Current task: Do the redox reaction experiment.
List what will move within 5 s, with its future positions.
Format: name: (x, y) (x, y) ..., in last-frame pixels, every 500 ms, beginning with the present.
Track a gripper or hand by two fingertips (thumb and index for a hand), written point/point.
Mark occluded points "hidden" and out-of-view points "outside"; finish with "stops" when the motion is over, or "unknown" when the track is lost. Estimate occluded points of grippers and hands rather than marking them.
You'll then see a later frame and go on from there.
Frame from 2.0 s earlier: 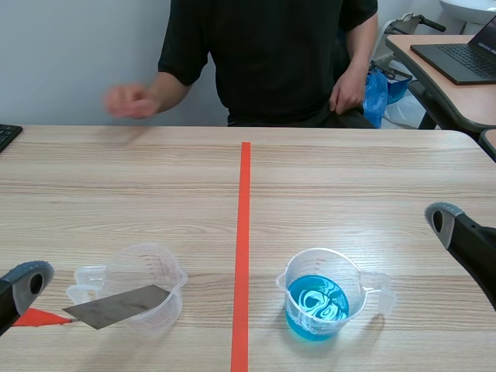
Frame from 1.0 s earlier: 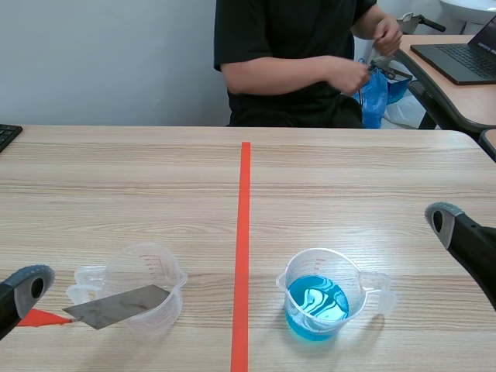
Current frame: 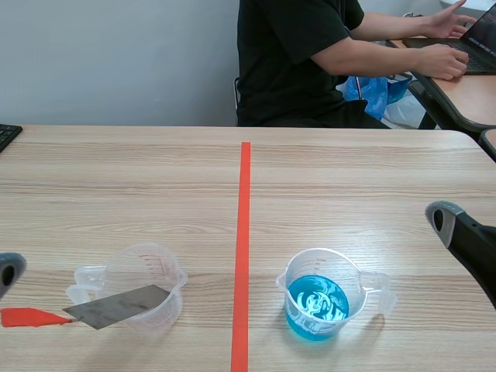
metal plate with red taped handle: (95, 308) (95, 308) (95, 308) (95, 308) hidden hidden hidden hidden hidden (124, 233) (141, 184)
hand on the left: (463, 56)/(467, 62) (423, 36)/(439, 31) (404, 39)/(429, 31) (402, 39)/(428, 31) (405, 37)/(430, 31) (409, 35)/(432, 32) (408, 36)/(432, 32) (407, 37)/(431, 31) (407, 37)/(430, 32) (408, 37)/(431, 32) (411, 36)/(434, 33)
robot's left gripper: outside/(1, 248) outside outside outside outside outside outside outside outside outside outside
robot's right gripper: (438, 212)/outside (402, 185)/(456, 124) (228, 266)/(273, 171) (88, 360)/(158, 228) outside/(86, 259) (6, 356)/(59, 264) (27, 320)/(42, 293) (34, 308)/(36, 304) (76, 243)/(78, 240) (100, 194)/(102, 191) (99, 136)/(102, 133)

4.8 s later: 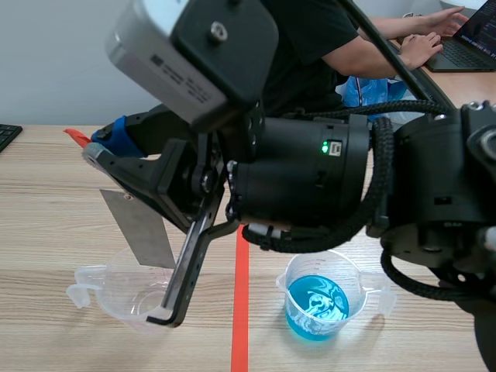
metal plate with red taped handle: (129, 208) (160, 147) (221, 157) (303, 178) (320, 175) (337, 171) (354, 167) (353, 166) (350, 163) stops
robot's left gripper: outside outside outside outside outside outside (106, 176)/(106, 176) (225, 200)/(225, 200) (270, 230)/(270, 230) (275, 222)/(275, 222) (267, 217)/(267, 217)
robot's right gripper: (94, 157)/(96, 153) (127, 84)/(129, 80) (204, 80)/(206, 76) (292, 106)/(294, 102) (354, 86)/(356, 83) (353, 86)/(355, 83) (353, 86)/(355, 83) (352, 84)/(354, 81) (350, 79)/(352, 77) stops

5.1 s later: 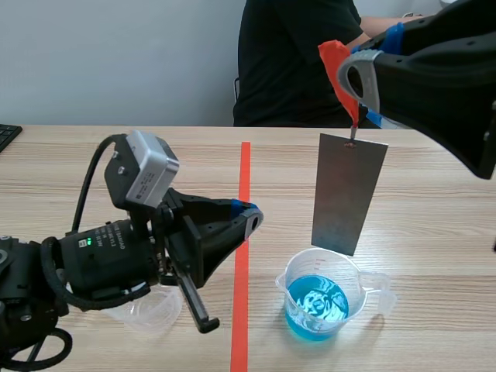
metal plate with red taped handle: (348, 163) (348, 162) (348, 170) (337, 188) (328, 228) (331, 255) (332, 265) (332, 265) (335, 251) (339, 226) (343, 202)
hand on the left: outside outside outside (404, 34)/(429, 30) (402, 35)/(428, 30) (398, 38)/(426, 31) (401, 37)/(427, 31) (408, 34)/(433, 31) (404, 31)/(427, 29) (394, 29)/(414, 26) (384, 27)/(401, 22)
robot's left gripper: (255, 212)/(255, 212) (141, 198)/(141, 198) outside outside outside outside outside stops
robot's right gripper: (349, 78)/(351, 75) (349, 78)/(351, 75) (351, 86)/(352, 83) (323, 120)/(325, 117) (324, 171)/(325, 168) (336, 212)/(337, 210) (332, 215)/(334, 213) (332, 215)/(334, 213) (334, 213)/(335, 211) (335, 180)/(336, 177) (341, 135)/(343, 133)

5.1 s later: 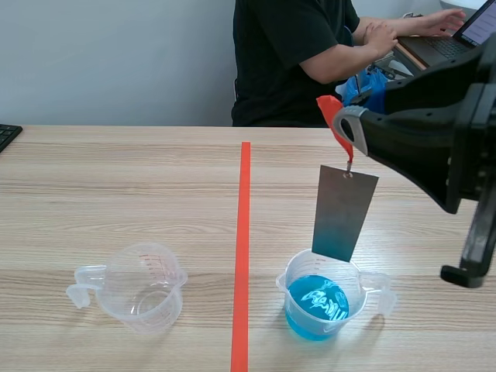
metal plate with red taped handle: (343, 191) (329, 168) (327, 174) (328, 176) (327, 175) (326, 174) (325, 174) (325, 175) (327, 177) (333, 193) (331, 236)
hand on the left: (370, 26)/(383, 22) outside (342, 46)/(358, 51) (343, 47)/(359, 52) (343, 48)/(359, 51) (346, 45)/(360, 50) (346, 47)/(360, 50) (347, 46)/(359, 46) stops
hand on the right: (460, 12)/(465, 16) outside outside outside (398, 0)/(406, 0) (344, 21)/(349, 25) (336, 54)/(343, 57) (328, 47)/(334, 52) stops
robot's left gripper: outside outside (62, 245)/(62, 245) (176, 274)/(176, 274) (252, 268)/(252, 268) (252, 267)/(252, 267) (215, 272)/(215, 272) (82, 245)/(82, 245) (32, 222)/(32, 222) stops
robot's right gripper: (342, 125)/(344, 122) (323, 95)/(325, 92) (324, 100)/(325, 97) (324, 100)/(325, 97) (322, 98)/(324, 95) (322, 97)/(324, 94) (322, 96)/(324, 93) (322, 97)/(324, 94) (322, 99)/(324, 95) (335, 124)/(336, 122) (331, 183)/(332, 181)

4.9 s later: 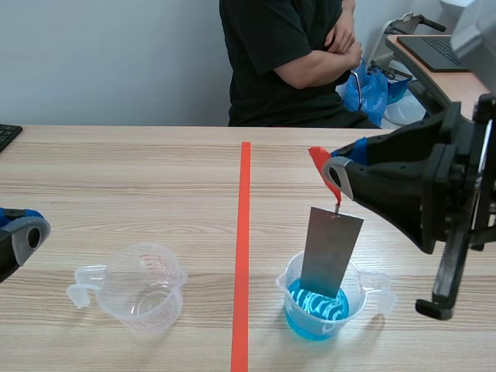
metal plate with red taped handle: (331, 232) (332, 264) (330, 264) (331, 262) (338, 233) (347, 200) (346, 188) (341, 186) stops
hand on the left: (350, 43)/(359, 43) (350, 43)/(359, 43) (350, 43)/(359, 43) (350, 44)/(359, 43) (349, 46)/(359, 47) (343, 50)/(356, 52) stops
hand on the right: (325, 45)/(330, 52) (325, 45)/(330, 52) (324, 44)/(329, 52) (323, 44)/(328, 51) (323, 48)/(335, 55) (324, 50)/(337, 71) stops
robot's left gripper: (32, 220)/(32, 220) (32, 220)/(32, 220) (32, 220)/(32, 220) (32, 220)/(32, 220) (32, 220)/(32, 220) (33, 220)/(33, 220) (33, 223)/(33, 223) (44, 259)/(44, 259) (203, 275)/(203, 275) (265, 271)/(265, 271) (272, 258)/(272, 258)
robot's right gripper: (330, 174)/(332, 172) (330, 215)/(331, 213) (326, 214)/(327, 212) (327, 212)/(328, 210) (334, 183)/(335, 180) (354, 121)/(356, 119) (347, 105)/(348, 103) stops

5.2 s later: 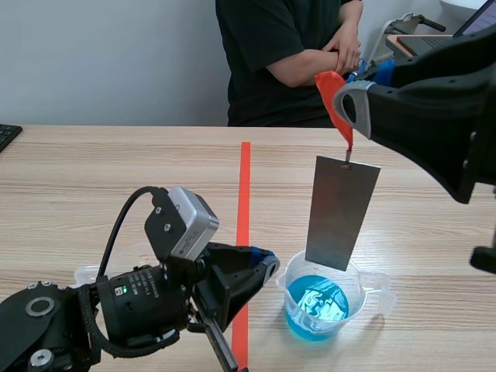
metal plate with red taped handle: (341, 184) (341, 184) (341, 184) (341, 184) (340, 182) (336, 167) (293, 121) (234, 78) (151, 87) (98, 117) (79, 139)
hand on the left: (340, 50)/(354, 54) (339, 50)/(354, 54) (341, 49)/(354, 53) (339, 46)/(353, 52) (335, 40)/(351, 48) (335, 41)/(350, 49) (332, 45)/(348, 53) (329, 50)/(346, 58) outside outside outside
robot's left gripper: (271, 258)/(271, 258) (269, 262)/(269, 262) (189, 285)/(189, 285) (17, 267)/(17, 267) outside outside outside outside outside outside outside
robot's right gripper: (344, 105)/(346, 102) (344, 105)/(346, 103) (344, 105)/(346, 103) (344, 105)/(346, 103) (344, 106)/(346, 103) (332, 81)/(334, 78) outside outside outside (21, 3)/outside outside

